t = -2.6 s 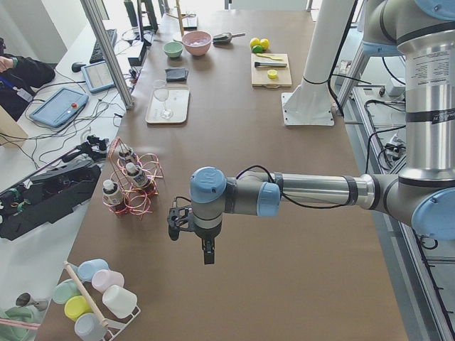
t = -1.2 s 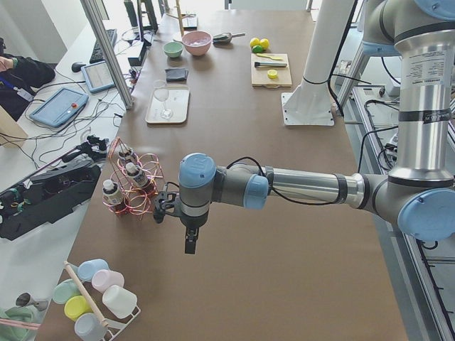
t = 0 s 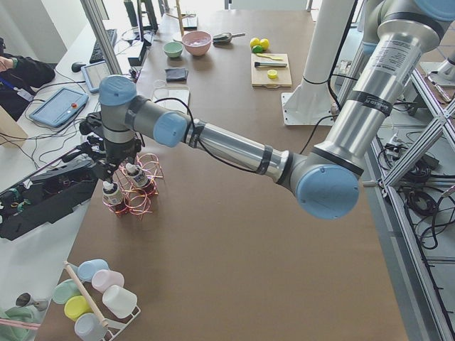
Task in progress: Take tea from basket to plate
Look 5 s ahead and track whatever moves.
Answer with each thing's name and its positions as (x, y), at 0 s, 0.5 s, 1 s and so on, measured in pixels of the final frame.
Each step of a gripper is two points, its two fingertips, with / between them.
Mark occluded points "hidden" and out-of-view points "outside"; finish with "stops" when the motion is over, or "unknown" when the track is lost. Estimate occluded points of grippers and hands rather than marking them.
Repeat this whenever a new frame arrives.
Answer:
copper wire basket: (133, 181) (133, 181) (133, 181) (133, 181) (133, 181) (133, 181) (133, 181) (130, 177) (130, 174) (146, 171) (161, 168)
tea bottle with white cap: (130, 161) (130, 161) (130, 161) (130, 161) (130, 161) (130, 161) (130, 160) (125, 156) (123, 152) (136, 148) (150, 145)
tea bottle with white cap: (140, 180) (140, 180) (140, 180) (140, 180) (140, 180) (140, 180) (140, 180) (138, 175) (139, 170) (154, 168) (169, 166)
tea bottle with white cap: (114, 197) (114, 197) (114, 197) (114, 197) (114, 197) (114, 197) (114, 197) (112, 193) (112, 190) (127, 188) (141, 185)
robot's left gripper: (110, 183)/(131, 166) (78, 156)/(106, 149) (72, 138)/(102, 141) (92, 134)/(120, 136) (99, 137)/(125, 139) (99, 145)/(124, 147) (102, 149)/(122, 151) (108, 149)/(114, 150) (103, 139)/(109, 140) (126, 127)/(133, 128) (144, 127)/(151, 129)

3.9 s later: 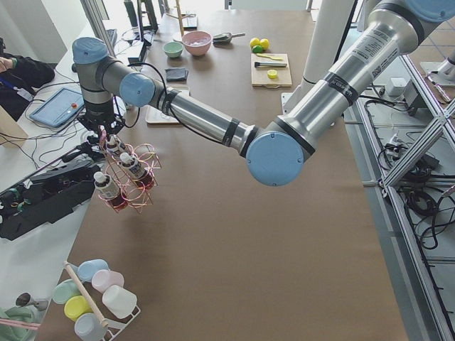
copper wire basket: (128, 174) (143, 171) (159, 169) (172, 161) (183, 148) (198, 135) (216, 122) (233, 109) (239, 103) stops
tea bottle with white cap: (121, 152) (134, 149) (148, 146) (160, 139) (172, 130) (188, 119) (205, 107) (223, 95) (228, 90) (228, 88) (228, 85)
tea bottle with white cap: (136, 170) (152, 168) (167, 166) (180, 159) (192, 149) (207, 135) (224, 121) (241, 106) (246, 100) (246, 98) (247, 95)
tea bottle with white cap: (110, 190) (124, 188) (139, 186) (152, 177) (165, 164) (183, 150) (203, 136) (223, 121) (229, 115) (230, 112) (231, 110)
robot's left gripper: (102, 140)/(109, 141) (122, 129)/(129, 130) (141, 126)/(148, 127) (159, 135)/(166, 136) (172, 118)/(179, 119) (195, 89)/(200, 90) (215, 73)/(220, 73) (224, 71)/(229, 71) (231, 69)/(236, 69) (233, 69)/(237, 68) (234, 67)/(238, 66)
robot's right gripper: (229, 4)/outside (229, 5)/outside (229, 6)/outside (229, 6)/outside (229, 6)/outside (230, 7)/(230, 0) (230, 7)/(230, 1) (230, 9)/(230, 2) (230, 12)/(231, 7) (228, 18)/(232, 14) (222, 26)/(229, 23)

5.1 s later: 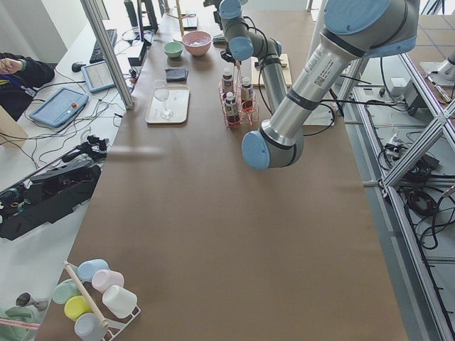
copper wire basket: (238, 100) (239, 100) (240, 100) (240, 100) (240, 100) (240, 100) (240, 100) (239, 99) (237, 96) (235, 93) (230, 89)
tea bottle with white cap: (227, 85) (228, 85) (228, 85) (228, 85) (228, 85) (227, 85) (227, 86) (224, 83) (215, 72) (205, 60) (193, 58)
tea bottle with white cap: (247, 94) (247, 95) (247, 96) (247, 96) (247, 96) (247, 96) (247, 96) (246, 95) (244, 93) (242, 90) (237, 86)
tea bottle with white cap: (231, 109) (231, 109) (231, 109) (231, 109) (231, 109) (231, 109) (232, 109) (231, 109) (229, 106) (226, 104) (221, 101)
robot's right gripper: (221, 30)/(229, 26) (220, 43)/(229, 38) (226, 60)/(233, 54) (225, 68)/(233, 61) (221, 73)/(229, 66) (221, 75)/(228, 69) (225, 76)/(228, 73) (223, 72)/(227, 70) (219, 53)/(224, 51) (207, 37)/(212, 35) (182, 40)/(187, 38)

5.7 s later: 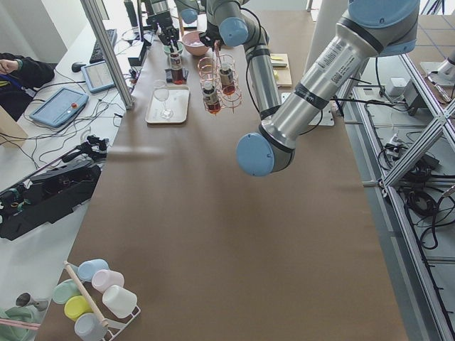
copper wire basket: (219, 82) (189, 112) (160, 140) (138, 155) (121, 168) (130, 166) (128, 168) (129, 172) (131, 176) stops
tea bottle with white cap: (176, 67) (174, 75) (173, 82) stops
tea bottle with white cap: (227, 79) (197, 108) (168, 136) (146, 151) (129, 165) (138, 164) (135, 166) (136, 170) (138, 174) stops
tea bottle with white cap: (210, 97) (179, 130) (148, 162) (125, 178) (100, 186) (109, 184) (106, 184) (107, 188) (109, 192) (108, 190) (107, 187)
robot's left gripper: (213, 51)/(218, 51) (180, 70)/(186, 70) (140, 107)/(147, 106) (108, 120)/(116, 120) (94, 129)/(102, 130) (97, 136)/(104, 137) (99, 137)/(105, 139) (101, 141)/(107, 143) (103, 148)/(110, 150) (104, 150)/(110, 152) (100, 150)/(113, 154)
robot's right gripper: (172, 53)/(176, 51) (169, 61)/(172, 59) (169, 66)/(173, 64) (170, 68)/(174, 66) (169, 63)/(173, 60) (184, 48)/(189, 45) (213, 39)/(215, 35) (231, 25)/(229, 19) (241, 14)/(238, 9) (243, 8)/(241, 3) (244, 5)/outside

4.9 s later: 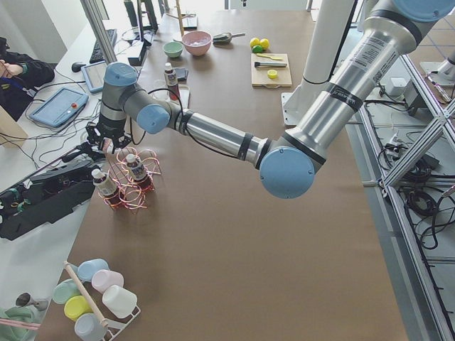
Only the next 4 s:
robot's left gripper: (100, 150)/(113, 153) (92, 146)/(118, 154) (85, 147)/(113, 154) (94, 174)/(124, 168) (111, 201)/(128, 179) (136, 231)/(145, 204) (166, 253)/(170, 225) (178, 251)/(180, 224) (197, 245)/(196, 219)
robot's right gripper: (243, 6)/(241, 1) (245, 3)/outside outside outside outside stops

